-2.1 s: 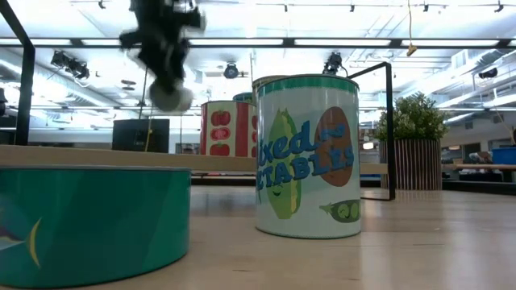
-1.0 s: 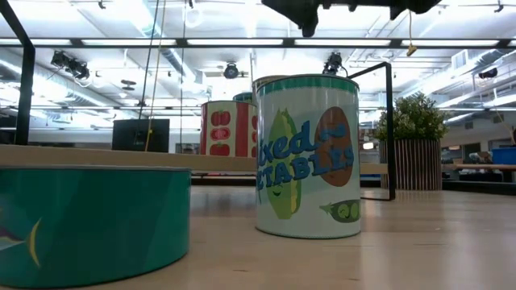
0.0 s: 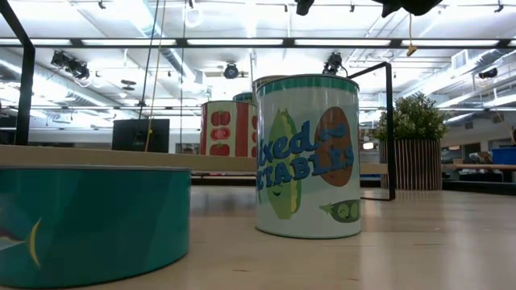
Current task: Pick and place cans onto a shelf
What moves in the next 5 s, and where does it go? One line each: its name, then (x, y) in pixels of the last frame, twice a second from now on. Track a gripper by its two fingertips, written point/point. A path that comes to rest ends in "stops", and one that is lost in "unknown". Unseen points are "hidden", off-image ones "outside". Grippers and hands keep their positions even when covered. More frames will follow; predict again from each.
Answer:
small peaches can with pink label: hidden hidden hidden hidden hidden hidden (217, 23) (198, 41) (174, 70) (175, 94) (177, 118)
robot's left gripper: outside outside outside outside outside outside (226, 28)/(220, 19) (204, 61)/(193, 54) (185, 85)/(174, 75) (192, 93)/(184, 82) (188, 126)/(180, 116)

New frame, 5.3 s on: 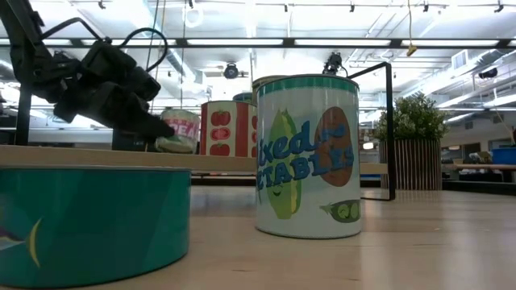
small peaches can with pink label: (177, 132) (177, 132) (179, 134) (182, 138) (182, 138) (182, 138) (182, 138) (182, 138) (185, 138) (195, 137) (199, 137)
robot's left gripper: (187, 141)/(174, 132) (190, 141)/(171, 136) (197, 138)/(177, 131) (209, 143)/(187, 137) (213, 128)/(193, 116) (213, 98)/(194, 82) (189, 119)/(176, 111) (178, 131)/(162, 118) (174, 150)/(163, 143) (189, 142)/(178, 133) (192, 126)/(183, 116)

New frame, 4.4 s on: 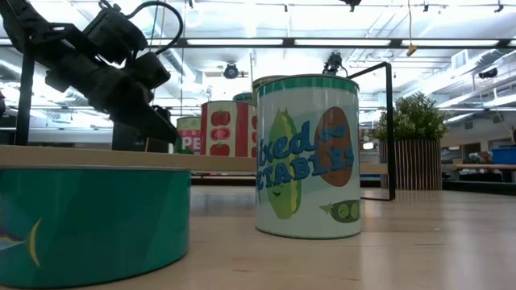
white mixed vegetables can: (308, 156) (308, 156) (308, 156) (308, 156) (308, 156) (308, 156) (308, 156) (308, 156) (305, 154) (272, 122) (178, 50)
robot's left gripper: (187, 145)/(175, 136) (190, 139)/(180, 130) (199, 76)/(184, 42) (203, 46)/(189, 8) (201, 17)/outside (191, 27)/outside (164, 45)/outside (165, 47)/outside (170, 45)/outside (179, 19)/outside outside
robot's right gripper: outside outside outside outside outside outside outside/(278, 16) (336, 43)/(263, 59) (344, 128)/(270, 123) (275, 35)/(237, 54) outside/(170, 7)

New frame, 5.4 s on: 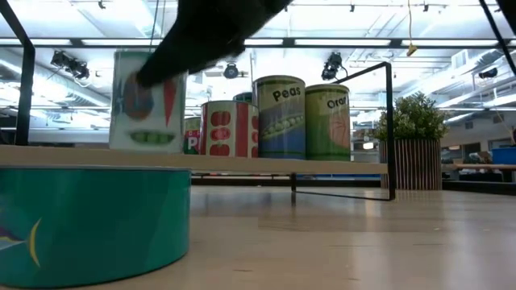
white mixed vegetables can: (148, 101) (160, 107) (168, 107) (169, 103) (168, 106) stops
teal tuna can: (87, 226) (87, 226) (87, 226) (87, 226) (87, 226) (87, 226) (92, 224) (96, 222) (97, 210) (80, 158) (63, 106)
robot's left gripper: outside outside outside outside outside (182, 7)/outside (187, 15)/outside stops
robot's right gripper: (142, 78)/(150, 81) (156, 94)/(164, 95) (161, 87)/(167, 87) (173, 83)/(174, 85) (185, 9)/(180, 23) outside outside/(117, 56) (71, 199)/(87, 155) (129, 245)/(125, 198) (98, 220)/(108, 189) (61, 96)/(120, 95)

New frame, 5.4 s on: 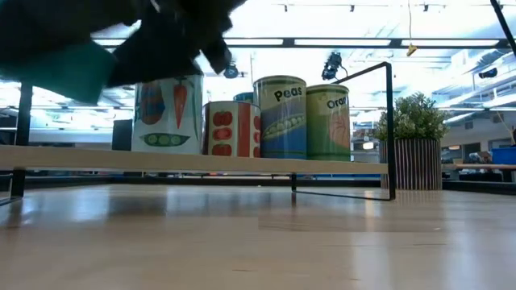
teal tuna can: (50, 64) (27, 74) (4, 58) (26, 58) (53, 84) (56, 94) (58, 105) (58, 109) (56, 119) (47, 119) (40, 117)
robot's right gripper: outside/(90, 83) outside/(62, 67) outside/(26, 82) outside/(19, 86) (16, 87)/(113, 106) (19, 97)/(109, 122) (12, 96)/(109, 126) (7, 95)/(107, 130) (5, 95)/(107, 126) outside/(101, 106) outside/(90, 59)

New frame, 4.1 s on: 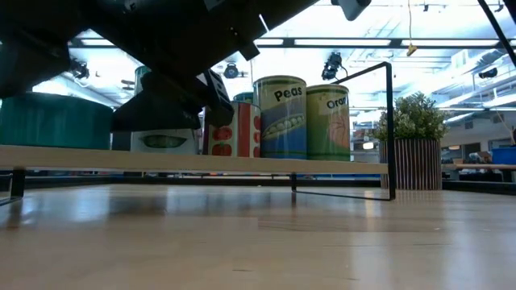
teal tuna can: (56, 122) (45, 118) (39, 117) (39, 118) (40, 121) stops
robot's left gripper: (180, 24)/outside (180, 24)/outside (180, 24)/outside (180, 24)/outside (180, 24)/outside (176, 31)/outside (163, 76)/(168, 47) (184, 50)/(183, 14) outside (196, 34)/(186, 5) (168, 37)/(158, 8)
robot's right gripper: outside/(109, 126) outside/(102, 95) outside/(88, 54) (32, 127)/(102, 86) (51, 121)/(117, 86) outside (284, 37)/(281, 30) (367, 44)/(346, 38) (402, 5)/(376, 29) outside/(390, 17) outside/(397, 8)

